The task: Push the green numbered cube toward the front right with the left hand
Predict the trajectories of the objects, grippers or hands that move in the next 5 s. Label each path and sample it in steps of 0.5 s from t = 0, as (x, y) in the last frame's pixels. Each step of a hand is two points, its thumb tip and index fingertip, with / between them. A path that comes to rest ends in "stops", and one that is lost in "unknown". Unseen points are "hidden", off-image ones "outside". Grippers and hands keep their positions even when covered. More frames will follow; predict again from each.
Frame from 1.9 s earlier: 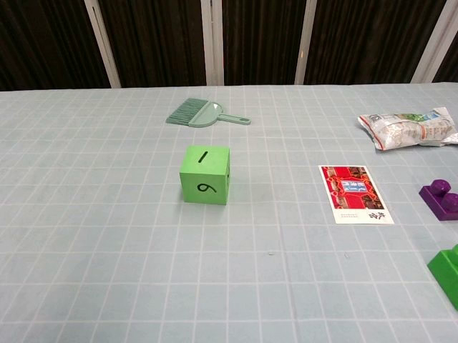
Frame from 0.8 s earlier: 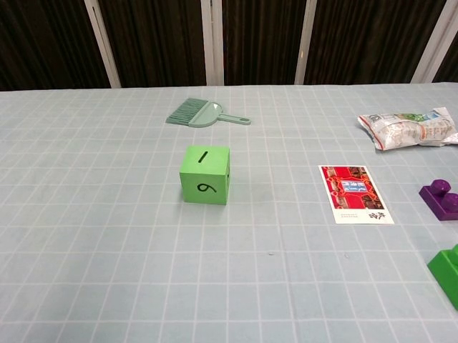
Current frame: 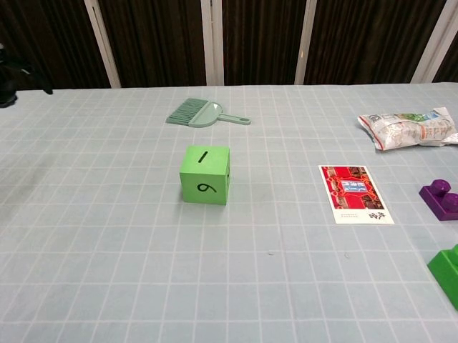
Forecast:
green numbered cube: (205, 174) (205, 174) (205, 174) (205, 174) (206, 175) (208, 176) (207, 176) (207, 179) (210, 183) (224, 190) (245, 195)
five-fingered robot hand: (13, 86)/(51, 93) (111, 96)/(133, 111) (147, 101)/(165, 114) (165, 116)/(182, 129) (181, 123)/(200, 135) (190, 134)/(208, 146) (180, 135)/(198, 148) (173, 144)/(189, 154) (170, 155)/(186, 163) (182, 168)/(197, 178) (201, 178)/(217, 196)

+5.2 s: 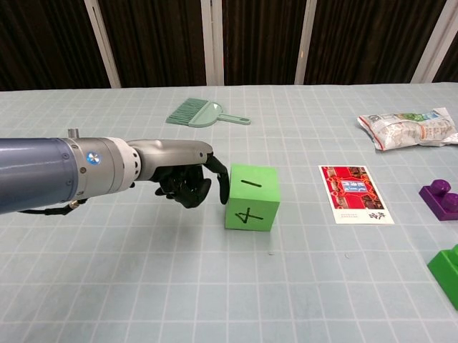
green numbered cube: (252, 197) (254, 201) (254, 201) (254, 201) (254, 201) (254, 201) (254, 201) (253, 202) (251, 204) (254, 207) (261, 213)
five-fingered robot hand: (208, 181)/(224, 202) (195, 187)/(212, 212) (160, 147)/(184, 162) (178, 138)/(202, 149) (192, 147)/(217, 140) (194, 159)/(218, 146) (205, 177)/(230, 166) (205, 192)/(231, 180) (192, 204)/(221, 197) (187, 210)/(220, 207) (193, 217)/(229, 216)

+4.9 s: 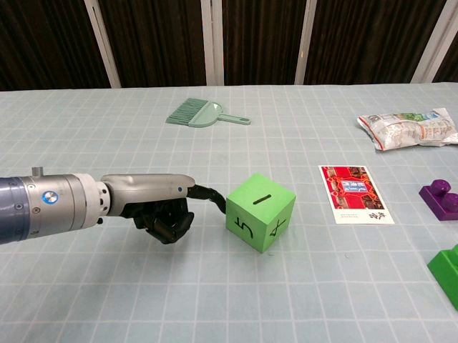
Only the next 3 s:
green numbered cube: (260, 212) (270, 222) stops
five-fingered robot hand: (192, 214)/(227, 213) (202, 235)/(240, 235) (203, 250)/(243, 251) (147, 184)/(182, 194) (53, 59)/(84, 59) outside outside

